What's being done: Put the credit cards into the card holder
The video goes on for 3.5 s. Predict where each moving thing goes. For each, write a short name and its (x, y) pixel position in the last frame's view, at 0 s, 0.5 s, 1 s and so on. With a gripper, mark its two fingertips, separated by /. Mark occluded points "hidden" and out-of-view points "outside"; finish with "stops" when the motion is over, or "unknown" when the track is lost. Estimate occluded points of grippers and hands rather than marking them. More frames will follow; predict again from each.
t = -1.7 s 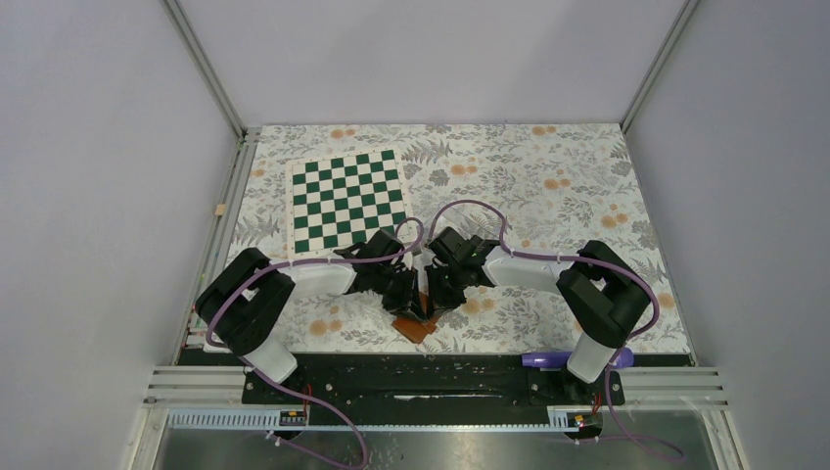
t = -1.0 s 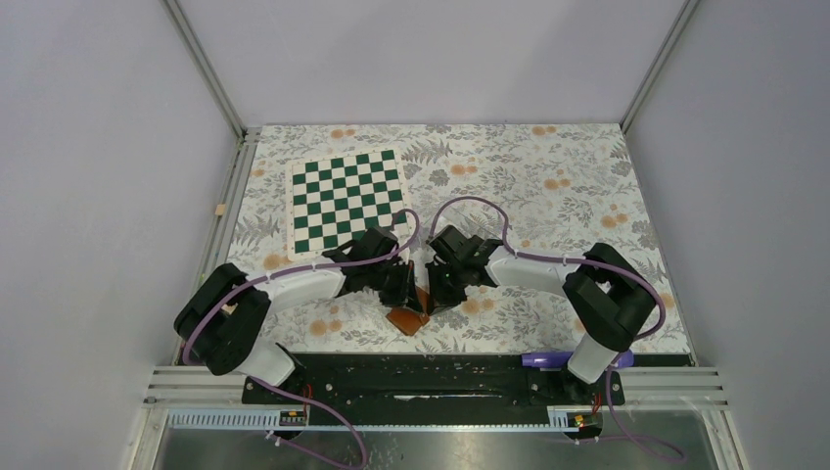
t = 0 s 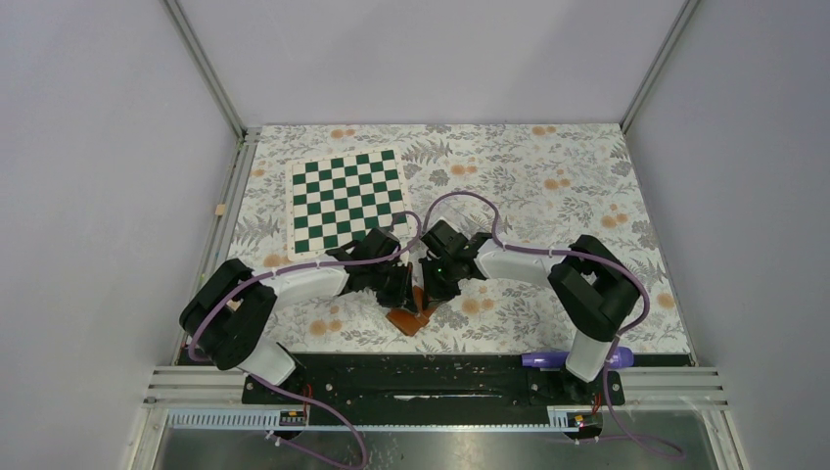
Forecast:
robot's left gripper: (416, 311)/(417, 311) (416, 308)/(417, 308) (415, 307)/(416, 307) (415, 306)/(415, 306) (411, 301)/(414, 301) (384, 268)/(402, 265) (330, 254)/(348, 241) (280, 240)/(313, 229)
robot's right gripper: (425, 306)/(425, 306) (425, 306)/(425, 306) (425, 306)/(425, 306) (424, 310)/(424, 310) (420, 309)/(420, 309) (420, 291)/(431, 290) (501, 252)/(535, 259) (555, 256)/(591, 263)

